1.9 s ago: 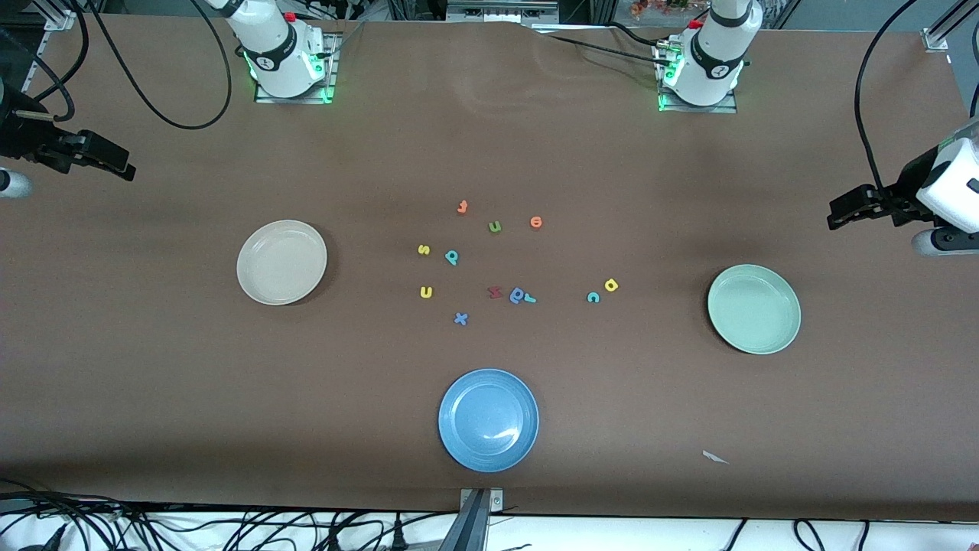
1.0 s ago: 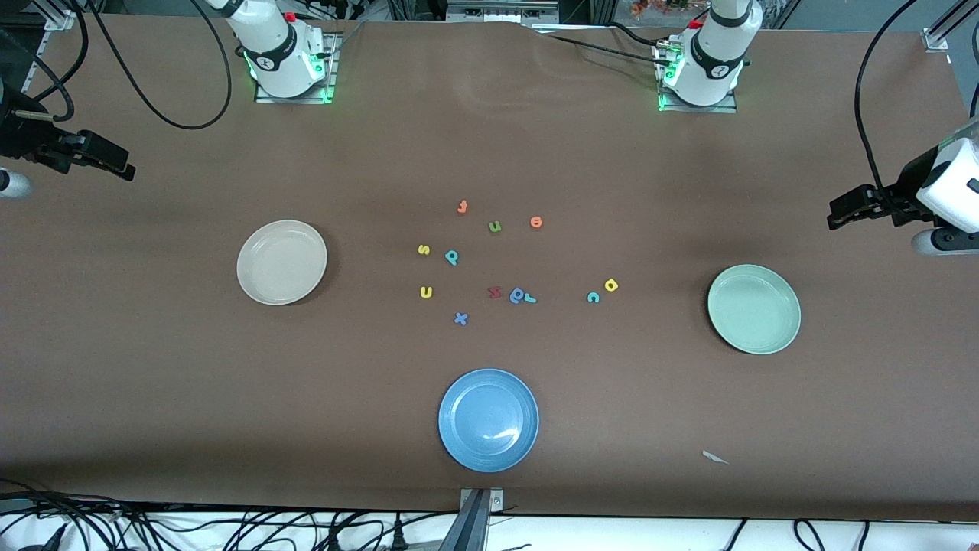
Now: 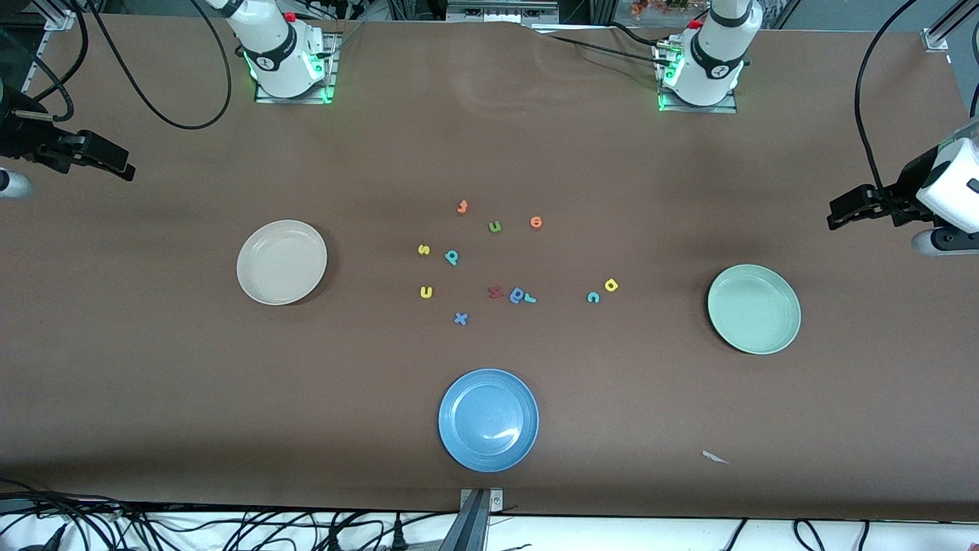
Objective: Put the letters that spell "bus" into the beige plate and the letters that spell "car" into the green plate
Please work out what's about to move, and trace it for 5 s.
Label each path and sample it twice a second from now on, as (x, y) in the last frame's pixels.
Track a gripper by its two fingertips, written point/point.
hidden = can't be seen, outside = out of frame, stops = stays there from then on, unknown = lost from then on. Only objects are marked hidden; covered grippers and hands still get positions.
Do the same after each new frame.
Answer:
robot's left gripper: (831, 224)/(891, 220) (831, 224)/(891, 220) (831, 224)/(891, 220) (831, 224)/(890, 220) (831, 224)/(890, 220) (829, 224)/(889, 221) (799, 236)/(857, 236) (706, 274)/(756, 272) (618, 297)/(662, 291) (582, 298)/(622, 296) (576, 295)/(616, 295)
robot's right gripper: (72, 169)/(131, 175) (72, 169)/(131, 175) (72, 169)/(131, 175) (72, 169)/(131, 176) (72, 169)/(131, 176) (73, 168)/(131, 175) (73, 168)/(131, 175) (73, 168)/(131, 175) (75, 169)/(133, 175) (139, 191)/(194, 193) (279, 225)/(327, 235)

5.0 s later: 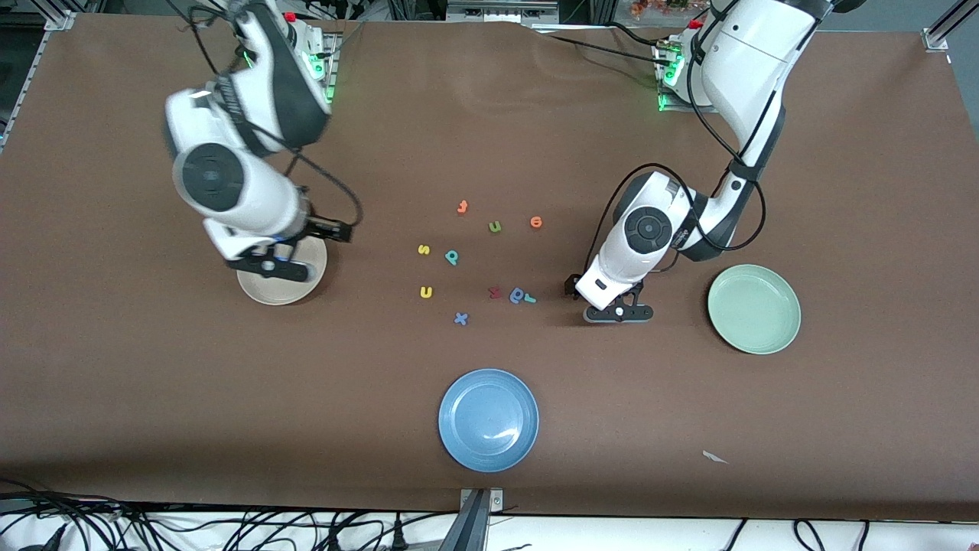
robot's left gripper: (576, 295)/(615, 295) (572, 295)/(610, 295) (572, 295)/(604, 295) (574, 298)/(600, 297) (579, 299)/(596, 298) (583, 299)/(594, 299) (592, 302)/(604, 301) (659, 306)/(672, 305) (744, 306)/(757, 308) (755, 300)/(768, 301) (740, 293)/(779, 297)
robot's right gripper: (289, 227)/(337, 237) (385, 255)/(424, 267) (408, 276)/(439, 286) (416, 286)/(436, 292) (418, 287)/(433, 292) (419, 288)/(429, 292) (374, 275)/(385, 279) (296, 258)/(307, 262) (278, 249)/(295, 254) (298, 240)/(334, 257) (383, 226)/(408, 253)

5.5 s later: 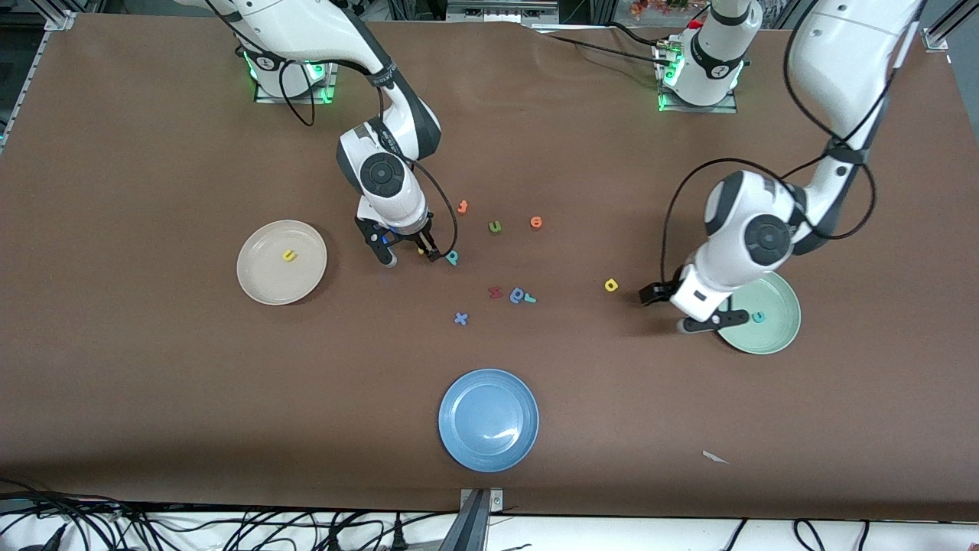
yellow letter s: hidden hidden (378, 295) (378, 295) hidden hidden hidden hidden hidden hidden (288, 236)
yellow letter a: (610, 285) hidden hidden hidden hidden hidden hidden hidden (754, 305) stops
robot's left gripper: (649, 300)/(688, 295) (601, 294)/(634, 281) (602, 293)/(627, 280) (599, 289)/(619, 279) (604, 288)/(615, 283) (631, 295)/(643, 291) (724, 301)/(737, 302) (732, 300)/(765, 304) (647, 320)/(681, 300) (588, 324)/(608, 290) (548, 316)/(560, 280)
robot's right gripper: (415, 230)/(431, 254) (420, 241)/(429, 254) (419, 249)/(421, 254) (379, 261)/(393, 280) (363, 275)/(382, 299) (369, 287)/(383, 303) (371, 290)/(379, 298) (290, 264)/(301, 270) (269, 236)/(290, 246) (292, 241)/(329, 255) (379, 239)/(417, 251)

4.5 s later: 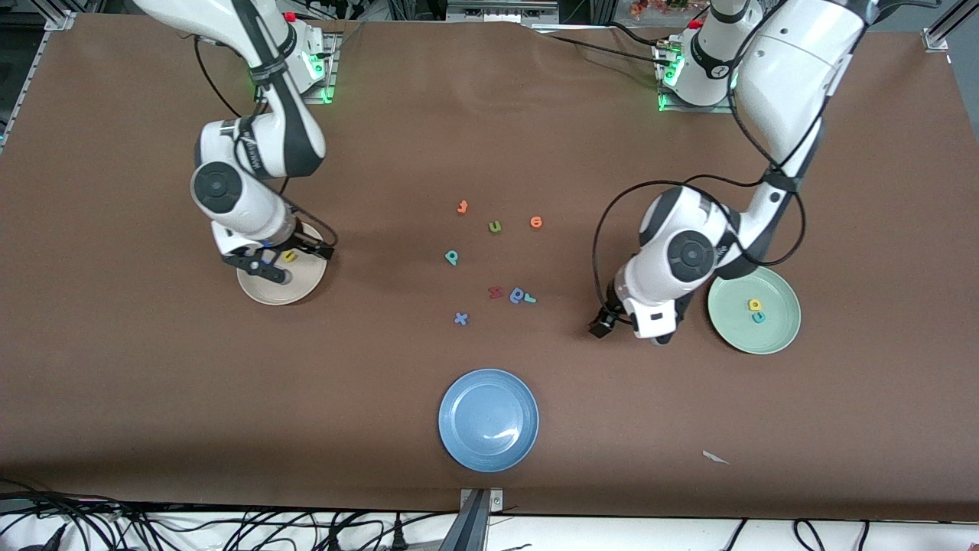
robot's left gripper: (593, 325)/(613, 291) (550, 316)/(563, 280) (534, 321)/(544, 284) (529, 318)/(537, 285) (525, 319)/(531, 291) (525, 315)/(529, 297) (525, 310)/(527, 301) (525, 309)/(527, 302) (559, 297)/(563, 291) (670, 288)/(677, 286) (758, 302)/(765, 302)
robot's right gripper: (286, 241)/(323, 255) (373, 239)/(411, 250) (402, 253)/(438, 268) (440, 237)/(467, 260) (440, 250)/(457, 269) (441, 251)/(458, 267) (445, 256)/(455, 266) (416, 271)/(427, 280) (319, 266)/(333, 272) (264, 261)/(279, 265) (243, 259)/(280, 265)

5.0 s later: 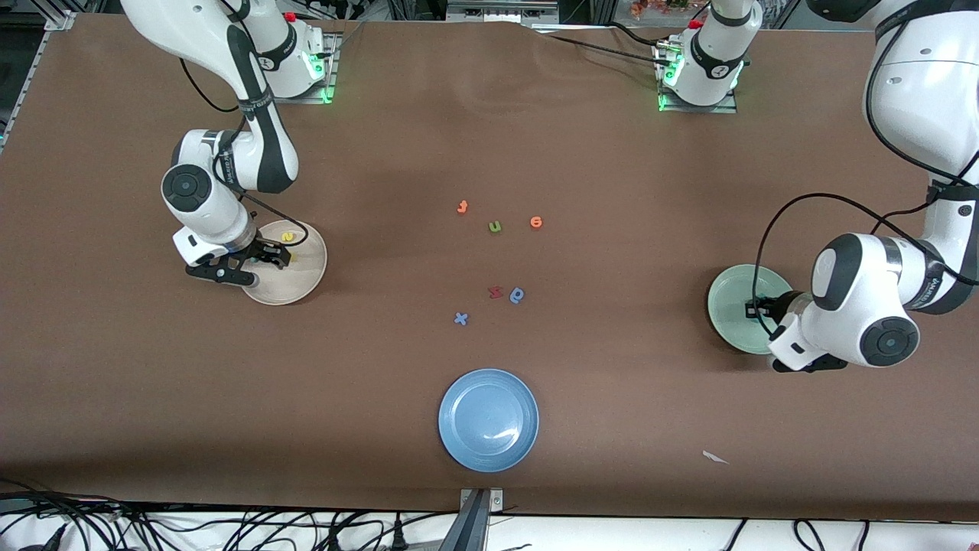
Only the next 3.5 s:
robot's left gripper: (756, 301)/(763, 300) (753, 310)/(778, 308) (777, 304)/(824, 299) (814, 253)/(866, 247) (835, 225)/(895, 221) (826, 219)/(886, 216) stops
robot's right gripper: (244, 259)/(278, 265) (237, 247)/(282, 254) (212, 233)/(263, 235) (154, 218)/(209, 219) (105, 186)/(162, 190) (82, 187)/(142, 187) stops

